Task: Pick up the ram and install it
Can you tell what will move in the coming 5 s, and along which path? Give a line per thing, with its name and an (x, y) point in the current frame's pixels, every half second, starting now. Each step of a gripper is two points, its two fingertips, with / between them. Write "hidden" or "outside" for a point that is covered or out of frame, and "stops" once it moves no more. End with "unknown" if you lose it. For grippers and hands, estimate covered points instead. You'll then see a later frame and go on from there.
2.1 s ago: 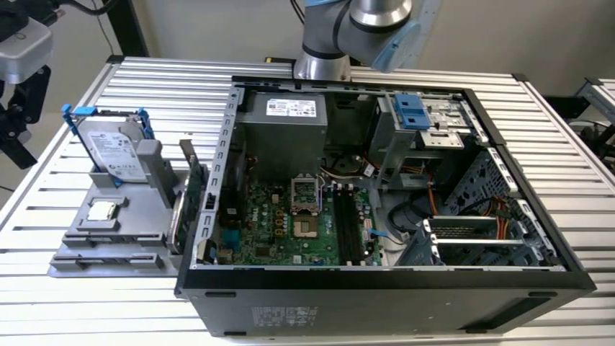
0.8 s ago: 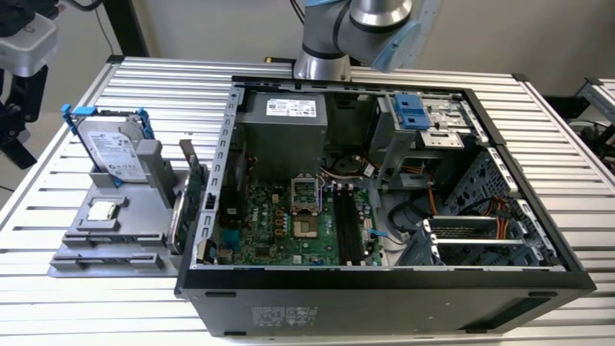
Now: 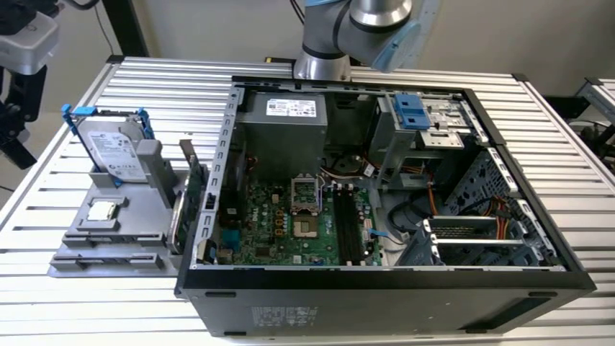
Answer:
gripper: (24, 162)/(24, 162) (24, 162)/(24, 162) (23, 162)/(23, 162) (22, 162)/(22, 162) (22, 163)/(22, 163) (23, 164)/(23, 164) (26, 166)/(26, 166) (30, 167)/(30, 167) (30, 168)/(30, 168) (30, 168)/(30, 168) (47, 130)/outside

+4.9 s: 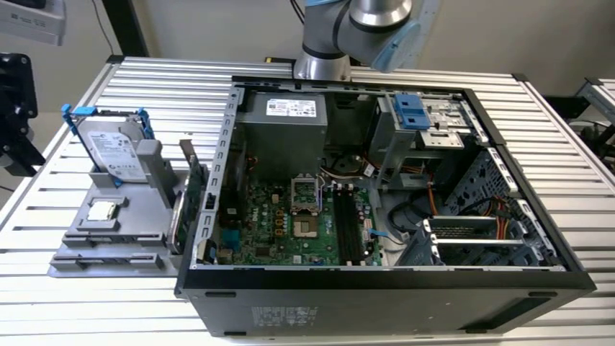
gripper: (47, 130)/outside (47, 130)/outside (47, 130)/outside (47, 130)/outside (47, 131)/outside (50, 135)/outside (49, 137)/(5, 202) (47, 142)/(5, 207) (46, 148)/(9, 212) (49, 153)/(14, 216) (49, 155)/(16, 218)

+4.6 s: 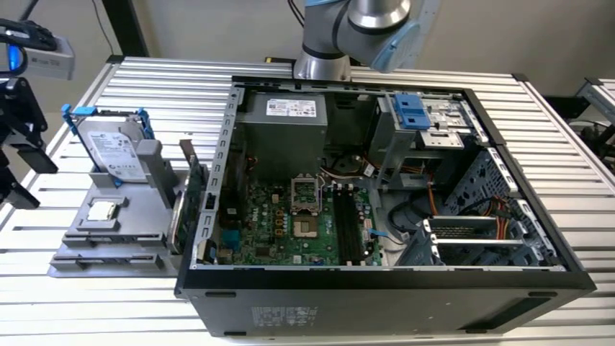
gripper: (48, 153)/(14, 216) (50, 156)/(17, 219) (55, 161)/(22, 224) (59, 166)/(28, 228) (64, 171)/(34, 233) (68, 176)/(40, 237) (72, 181)/(45, 241) (76, 185)/(50, 245) (80, 190)/(55, 249) (84, 194)/(60, 253) (88, 198)/(64, 256)

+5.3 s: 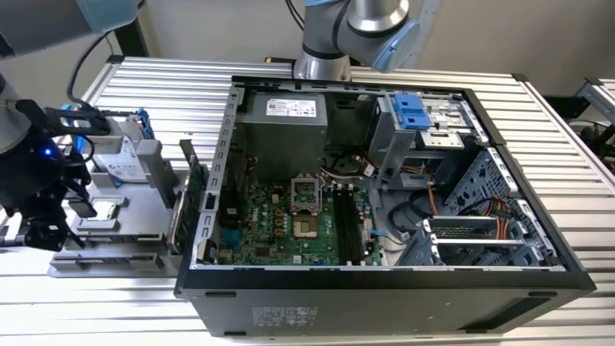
gripper: (89, 200)/(66, 258) (91, 206)/(68, 263) (94, 211)/(70, 269) (97, 216)/(72, 274) (99, 220)/(75, 277) (102, 223)/(79, 280) (104, 226)/(82, 283) (106, 229)/(84, 285) (101, 251)/(95, 266) (99, 259)/(99, 259) (99, 259)/(99, 259)

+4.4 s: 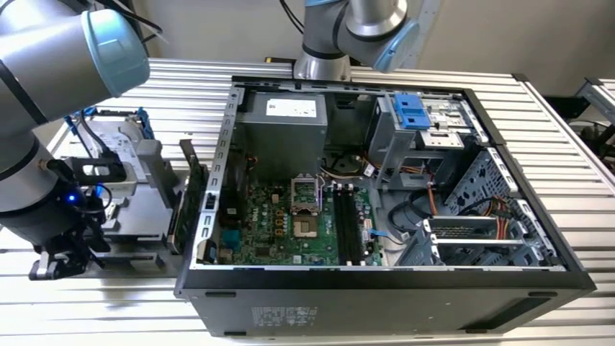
RAM stick: (106, 260) (106, 259) (106, 258) (106, 257) (103, 252) (97, 244) (92, 236) (86, 228) (80, 217) (73, 207) (65, 195)
gripper: (99, 259)/(99, 259) (99, 259)/(99, 259) (99, 259)/(99, 259) (99, 259)/(99, 259) (92, 252)/(92, 252) (85, 244)/(85, 244) (77, 236)/(77, 236) (69, 227)/(69, 227) (59, 217)/(59, 217) (49, 206)/(49, 206) (37, 195)/(37, 195)

